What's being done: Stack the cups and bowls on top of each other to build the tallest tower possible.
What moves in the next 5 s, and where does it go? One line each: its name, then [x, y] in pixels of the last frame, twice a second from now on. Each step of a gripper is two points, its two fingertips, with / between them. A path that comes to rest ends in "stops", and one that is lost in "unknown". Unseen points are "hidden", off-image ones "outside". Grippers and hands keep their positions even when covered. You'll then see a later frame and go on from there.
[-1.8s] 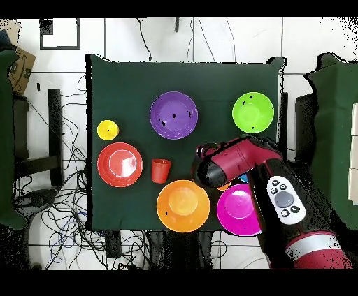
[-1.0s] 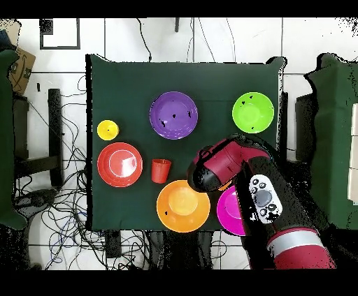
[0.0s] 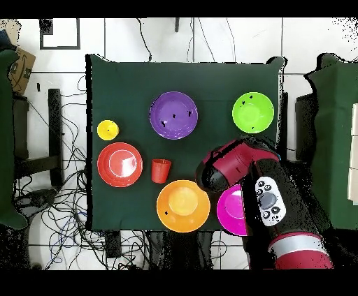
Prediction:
gripper: [226, 147]/[237, 144] [223, 154]/[233, 152] [221, 156]/[231, 154] [221, 157]/[231, 155] [222, 159]/[232, 157] [224, 161]/[234, 158] [225, 162]/[235, 159] [225, 163]/[235, 160] [227, 163]/[237, 160] [231, 162]/[241, 159] [232, 162]/[242, 159]

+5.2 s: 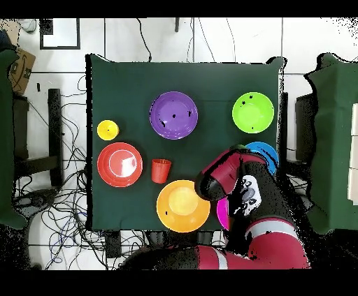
gripper: [231, 164]/[241, 160] [232, 168]/[241, 165] [230, 168]/[240, 165] [229, 167]/[238, 164] [229, 165]/[238, 162] [229, 165]/[239, 162] [230, 166]/[240, 163] [232, 167]/[242, 163] [236, 167]/[240, 165] [239, 166]/[239, 166] [239, 165]/[239, 165]

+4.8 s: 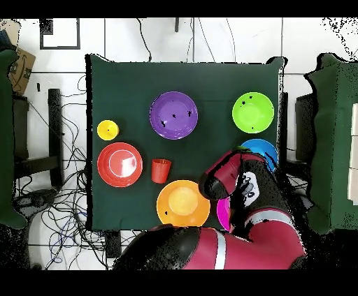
blue bowl: [257, 160] [263, 156] [270, 157] [267, 158] [252, 153] [234, 147] [220, 142] [206, 133] [191, 122] [187, 118] [192, 120]
gripper: [239, 166]/[239, 166] [243, 162]/[243, 162] [249, 162]/[249, 162] [245, 163]/[245, 163] [227, 157]/[227, 157] [210, 150]/[210, 150] [196, 149]/[196, 149] [181, 140]/[181, 140] [167, 132]/[167, 132] [165, 131]/[165, 131] [169, 131]/[169, 131]

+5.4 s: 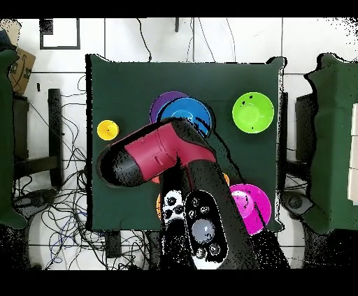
blue bowl: [186, 122] [177, 125] [175, 126] [173, 126] [174, 130] [177, 131] [178, 131] [177, 131] [177, 132] [174, 128] [173, 125]
gripper: [162, 135]/[162, 135] [156, 137]/[156, 137] [156, 140]/[156, 140] [155, 141]/[155, 141] [158, 143]/[158, 143] [163, 145]/[163, 145] [164, 144]/[164, 144] [164, 144]/[164, 144] [164, 145]/[164, 145] [159, 140]/[159, 140] [159, 137]/[159, 137]

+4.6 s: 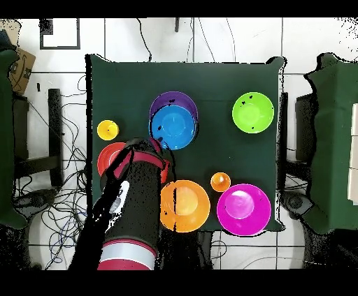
blue bowl: [173, 127] [173, 125] [173, 123] [172, 122] [172, 121] stops
gripper: [159, 139]/[159, 139] [159, 137]/[159, 137] [158, 135]/[158, 135] [158, 134]/[158, 134] [158, 134]/[158, 134] [160, 134]/[160, 134] [159, 132]/[159, 132] [159, 131]/[159, 131] [160, 130]/[160, 130] stops

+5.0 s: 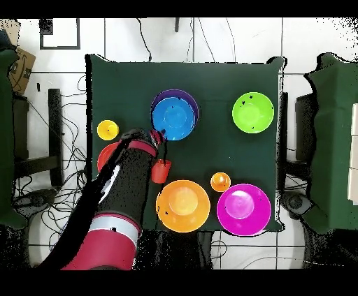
blue bowl: [173, 119] [173, 118] [174, 117] [174, 117] [174, 117] [173, 119] [173, 118] [173, 118] [174, 117] [175, 112] [176, 109]
gripper: [162, 132]/[162, 132] [161, 131]/[161, 131] [159, 134]/[164, 128] [161, 131]/[161, 131] [161, 130]/[161, 130] [160, 131]/[162, 130] [158, 134]/[164, 127] [158, 134]/[164, 127] [159, 131]/[165, 125] [155, 125]/[162, 119] [156, 127]/[163, 121]

